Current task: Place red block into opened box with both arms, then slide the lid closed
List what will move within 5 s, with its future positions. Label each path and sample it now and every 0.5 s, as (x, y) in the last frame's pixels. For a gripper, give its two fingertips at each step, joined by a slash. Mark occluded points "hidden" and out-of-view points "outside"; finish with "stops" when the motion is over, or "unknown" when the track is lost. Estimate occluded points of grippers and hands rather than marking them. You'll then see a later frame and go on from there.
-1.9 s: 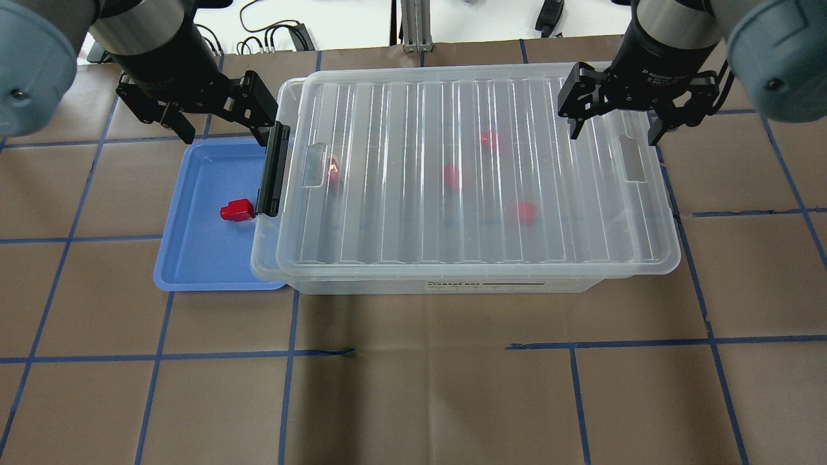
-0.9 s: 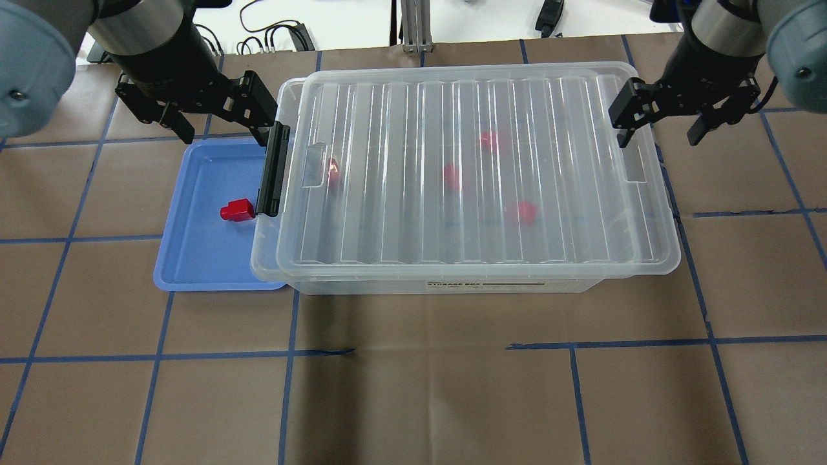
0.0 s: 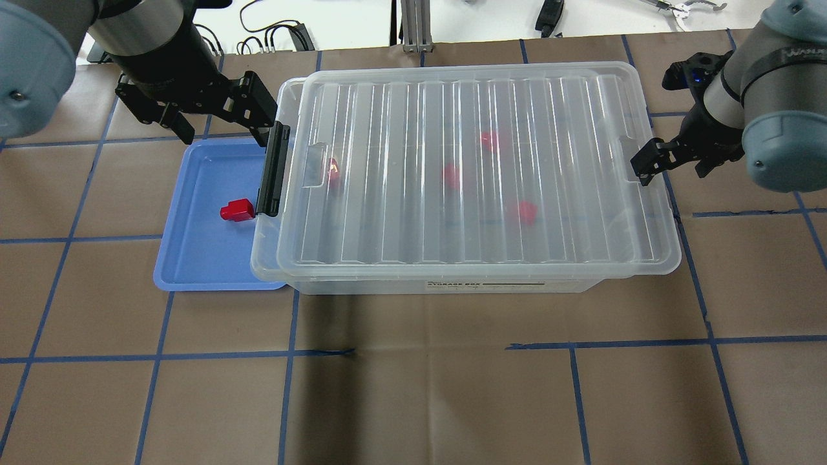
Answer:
clear plastic lid: (474, 168) (518, 168) (562, 170) (590, 174) (597, 176) stops
red block: (236, 211) (236, 211) (236, 211) (236, 211) (236, 211) (236, 211) (236, 211) (233, 203) (228, 190) (222, 176) (240, 156)
robot's left gripper: (195, 139)/(263, 141) (195, 139)/(263, 140) (189, 133)/(253, 144) (158, 122)/(199, 156) (181, 120)/(197, 164) (202, 143)/(209, 184) (228, 172)/(230, 209) (236, 191)/(236, 224) (238, 202)/(238, 217) (225, 176)/(226, 190) (231, 148)/(234, 164)
robot's right gripper: (645, 180)/(699, 172) (685, 184)/(737, 172) (733, 183)/(784, 169) (779, 178)/outside (778, 161)/outside (713, 120)/(789, 122) (606, 109)/(682, 119) (582, 111)/(657, 118) stops

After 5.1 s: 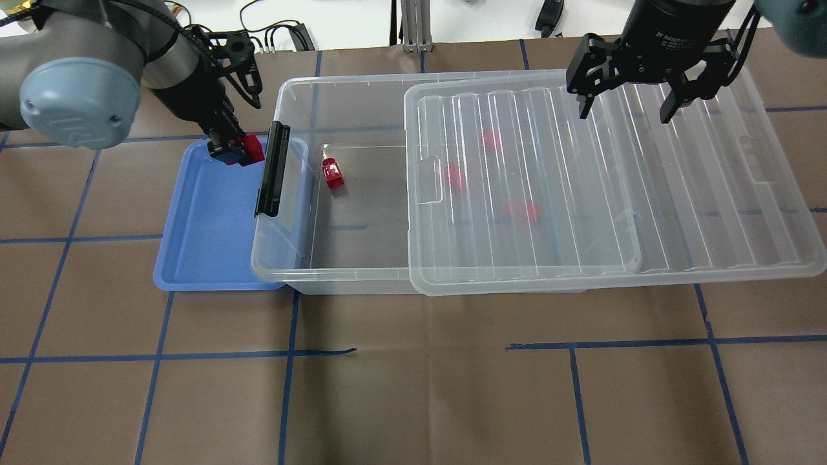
clear plastic lid: (597, 176) (597, 176) (597, 176) (597, 176) (597, 176) (597, 176) (597, 176) (594, 175) (592, 175) (588, 174) (568, 173)
red block: (246, 151) (323, 169) (355, 206) (363, 219) stops
robot's left gripper: (245, 146)/(249, 162) (321, 162)/(327, 177) (353, 199)/(358, 214) (356, 202)/(364, 225) (343, 180)/(357, 217) (289, 146)/(306, 188) (213, 131)/(252, 169) (189, 127)/(252, 140) (193, 127)/(258, 128) stops
robot's right gripper: (585, 113)/(659, 118) (588, 111)/(663, 116) (586, 110)/(660, 116) (585, 112)/(660, 117) (587, 110)/(662, 115) (688, 102)/(761, 97) outside outside (811, 214)/outside (792, 219)/outside (770, 219)/(824, 226)

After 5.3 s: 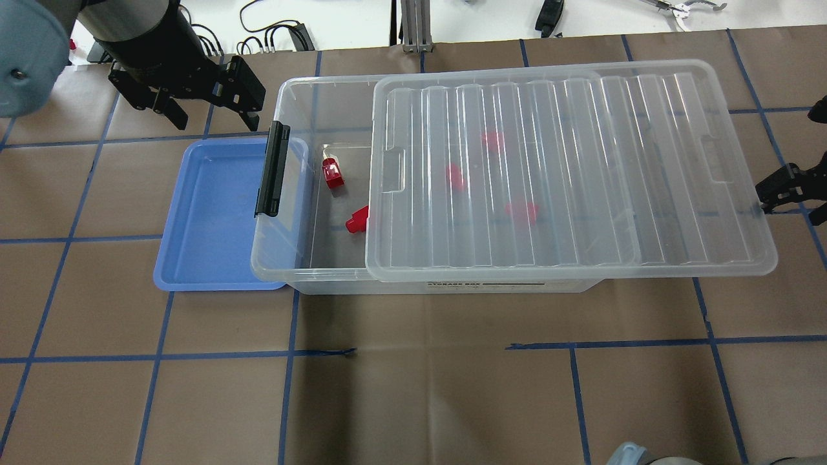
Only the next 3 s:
clear plastic lid: (557, 172) (525, 174) (496, 178) (477, 179) (464, 177) stops
robot's right gripper: (757, 213)/(812, 220) (724, 202)/(778, 208) (691, 195)/(746, 202) (656, 186)/(711, 198) (641, 166)/(697, 176) (676, 107)/(741, 112) (639, 90)/(712, 98)

